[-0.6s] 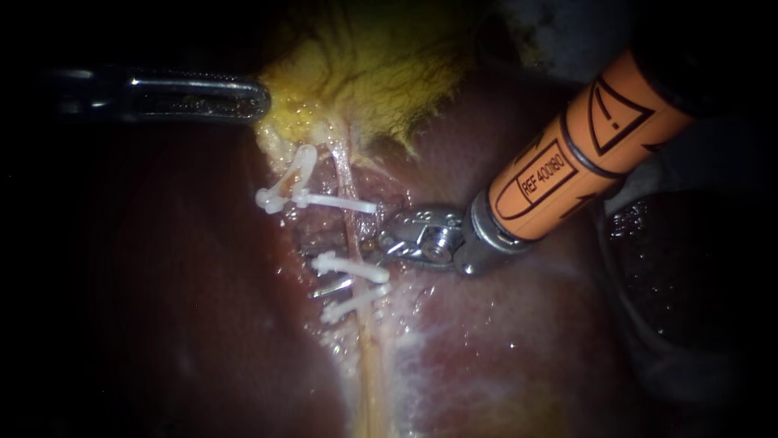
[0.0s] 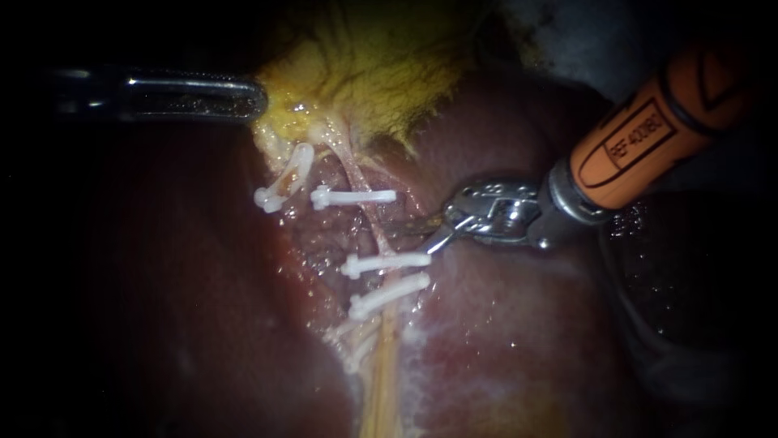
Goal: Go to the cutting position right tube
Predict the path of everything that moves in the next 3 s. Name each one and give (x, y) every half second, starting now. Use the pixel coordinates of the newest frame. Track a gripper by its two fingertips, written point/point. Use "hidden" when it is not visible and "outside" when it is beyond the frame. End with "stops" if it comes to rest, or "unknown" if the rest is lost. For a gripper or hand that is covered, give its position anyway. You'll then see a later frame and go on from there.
thin tube with three white clips: (385, 260) (405, 253) (357, 264) (357, 264) (357, 264) (354, 265) (350, 268)
right gripper: (370, 237)/(397, 275) (393, 209)/(423, 254) (382, 203)/(405, 251) (360, 218)/(379, 260) (326, 231)/(342, 266) (296, 235)/(316, 273) (286, 243)/(311, 283)

